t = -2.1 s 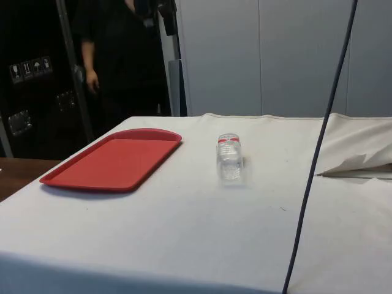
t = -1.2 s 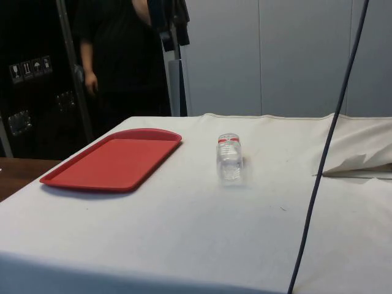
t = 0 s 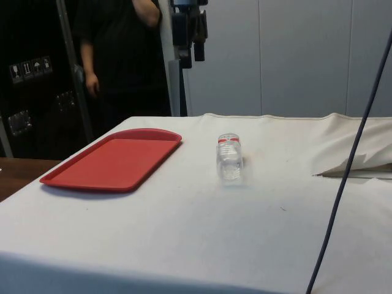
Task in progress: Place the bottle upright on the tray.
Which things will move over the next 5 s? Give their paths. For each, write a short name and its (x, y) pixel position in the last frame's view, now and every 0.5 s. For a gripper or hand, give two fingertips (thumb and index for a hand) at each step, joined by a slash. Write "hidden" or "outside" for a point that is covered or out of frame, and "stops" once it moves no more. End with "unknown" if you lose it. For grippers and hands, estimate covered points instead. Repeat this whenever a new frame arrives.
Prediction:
black two-finger gripper: (186, 68)/(200, 61) (194, 76)/(208, 68) (198, 84)/(214, 76) (201, 91)/(220, 83) (204, 97)/(224, 88) (206, 101)/(228, 92) (207, 103)/(231, 93) (209, 104)/(235, 94) (211, 106)/(237, 96) (212, 109)/(239, 100) (212, 115)/(239, 106)

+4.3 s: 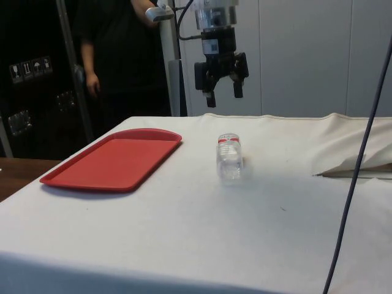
black two-finger gripper: (212, 107)/(239, 97) (212, 113)/(239, 103) (212, 119)/(239, 110) (212, 125)/(240, 115) (212, 129)/(243, 121) (214, 133)/(245, 125) (214, 133)/(247, 126) (215, 132)/(248, 127) (214, 132)/(248, 128) (214, 133)/(248, 129) (215, 136)/(249, 132)
human hand on the right: outside outside (113, 1)/(111, 3) (130, 45)/(131, 51) (146, 79)/(150, 85) (147, 83)/(151, 88) (146, 84)/(150, 89) (147, 84)/(150, 89) (125, 63)/(126, 69) (104, 20)/(101, 25) (104, 1)/(99, 2)

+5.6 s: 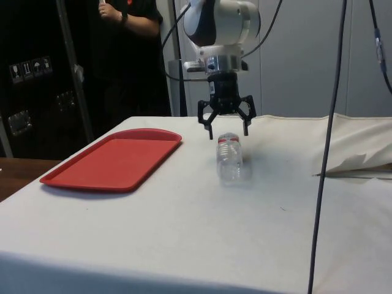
black two-finger gripper: (211, 139)/(246, 135) (211, 143)/(246, 139) (211, 146)/(247, 142) (211, 148)/(247, 144) (212, 151)/(248, 147) (212, 152)/(249, 148) (213, 153)/(248, 148) (213, 154)/(248, 149) (213, 154)/(249, 150) (214, 155)/(249, 151) (219, 151)/(244, 148)
human hand on the right: (104, 4)/(99, 6) (104, 6)/(99, 9) (102, 8)/(97, 11) (104, 1)/(100, 3) (106, 1)/(101, 3) (101, 8)/(95, 12) (99, 15)/(93, 20) (100, 14)/(93, 19) (101, 11)/(94, 16) (102, 9)/(95, 13) (104, 8)/(100, 16)

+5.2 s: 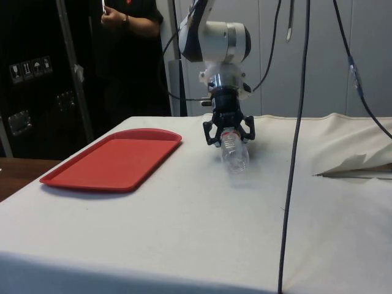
clear plastic bottle with red label: (234, 150) (225, 146) (213, 140) (202, 133) (192, 126) (183, 118) (174, 113) (166, 107) (158, 101) (151, 95) (145, 89)
black two-finger gripper: (221, 150)/(242, 147) (214, 145)/(234, 142) (203, 137)/(222, 136) (194, 128)/(213, 128) (186, 119)/(206, 119) (179, 110)/(198, 111) (171, 103)/(190, 105) (163, 96)/(182, 99) (156, 89)/(175, 92) (149, 83)/(168, 86) (143, 76)/(161, 80)
human hand on the right: (105, 7)/(102, 17) (112, 7)/(107, 15) (122, 4)/(117, 12) (115, 2)/(110, 6) (105, 5)/(100, 9) (107, 9)/(103, 13) (107, 8)/(103, 13) (107, 7)/(102, 12) (107, 6)/(103, 11) (108, 5)/(105, 10) (110, 4)/(108, 9)

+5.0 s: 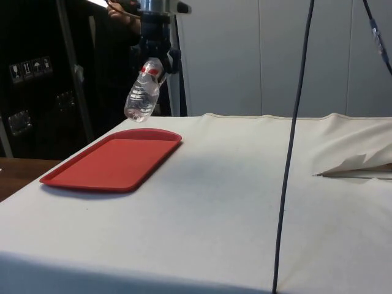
clear plastic bottle with red label: (145, 89) (138, 87) (132, 85) (126, 86) (121, 87) (120, 90) (119, 94) (125, 98) (128, 100) (130, 103) (129, 105)
black two-finger gripper: (143, 76)/(161, 80) (136, 73)/(154, 76) (128, 70)/(148, 73) (122, 70)/(141, 73) (115, 71)/(134, 73) (113, 74)/(132, 76) (112, 78)/(132, 80) (116, 82)/(135, 84) (118, 86)/(137, 87) (120, 89)/(139, 90) (119, 91)/(138, 90)

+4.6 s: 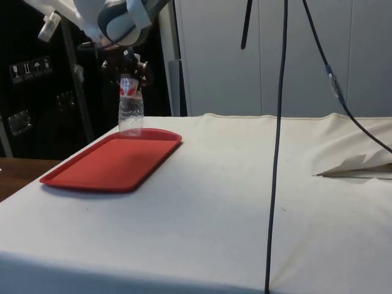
clear plastic bottle with red label: (130, 104) (129, 105) (124, 111) (123, 116) (122, 121) (121, 126) stops
black two-finger gripper: (120, 90)/(139, 90) (118, 91)/(137, 90) (113, 97)/(132, 96) (112, 102)/(131, 100) (110, 107)/(129, 105) (108, 112)/(127, 110) stops

